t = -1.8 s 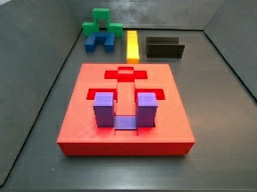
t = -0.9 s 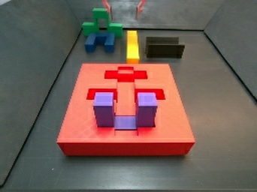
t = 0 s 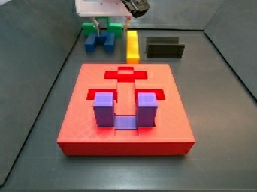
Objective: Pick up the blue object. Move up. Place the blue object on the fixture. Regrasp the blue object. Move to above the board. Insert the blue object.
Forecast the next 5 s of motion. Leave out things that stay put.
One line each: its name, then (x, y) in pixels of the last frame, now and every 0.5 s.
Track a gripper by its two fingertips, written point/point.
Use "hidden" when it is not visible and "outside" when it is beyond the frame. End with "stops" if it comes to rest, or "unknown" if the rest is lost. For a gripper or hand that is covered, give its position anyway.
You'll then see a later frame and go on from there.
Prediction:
blue U-shaped block: (100, 42) (100, 42) (100, 42) (100, 42) (99, 42) (99, 42) (98, 42) (98, 42) (99, 40) (106, 23) (113, 7)
gripper: (124, 35)/(100, 36) (122, 40)/(99, 41) (121, 44)/(98, 44) (120, 48)/(98, 48) (119, 48)/(97, 48) (113, 48)/(103, 48) (113, 48)/(103, 48) (112, 48)/(102, 48) (113, 46)/(103, 46) (114, 32)/(103, 33) (129, 14)/(117, 14)

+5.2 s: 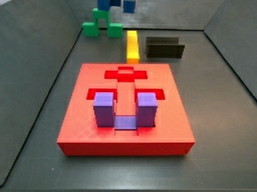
blue U-shaped block: (116, 1) (127, 4) (137, 12) (146, 12) (155, 14) (161, 20) (168, 29) (168, 35) (167, 38) stops
gripper: (135, 8)/(122, 7) (147, 7)/(133, 7) (156, 15)/(143, 15) (166, 14)/(153, 14) (175, 11)/(161, 11) (182, 14)/(169, 15) (187, 23)/(174, 24) (187, 30)/(175, 32) (185, 33)/(173, 35) (185, 35)/(173, 37) (193, 30)/(166, 32)

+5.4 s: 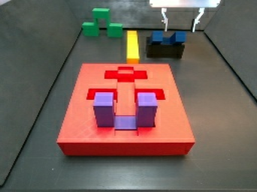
blue U-shaped block: (167, 40) (167, 40) (167, 40) (167, 40) (167, 40) (167, 40) (167, 40) (167, 40) (166, 40) (166, 40) (169, 29)
gripper: (192, 31)/(167, 31) (195, 26)/(169, 27) (195, 28)/(169, 28) (197, 29)/(171, 30) (195, 36)/(170, 37) (193, 38)/(168, 38) (191, 39)/(166, 38) (184, 38)/(172, 38) stops

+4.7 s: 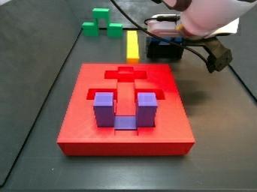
blue U-shaped block: (166, 40) (172, 21) hidden hidden hidden hidden (118, 0) (129, 4) (135, 19) (134, 41) (127, 53)
gripper: (183, 38)/(171, 38) (190, 21)/(177, 21) outside outside outside outside outside outside (165, 2)/(146, 2) (160, 32)/(142, 33) (153, 46)/(136, 48)

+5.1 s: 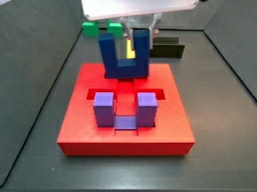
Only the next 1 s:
blue U-shaped block: (125, 55) (124, 62) (124, 69)
gripper: (151, 46)/(134, 48) (147, 53)/(130, 55) (147, 65)/(132, 66)

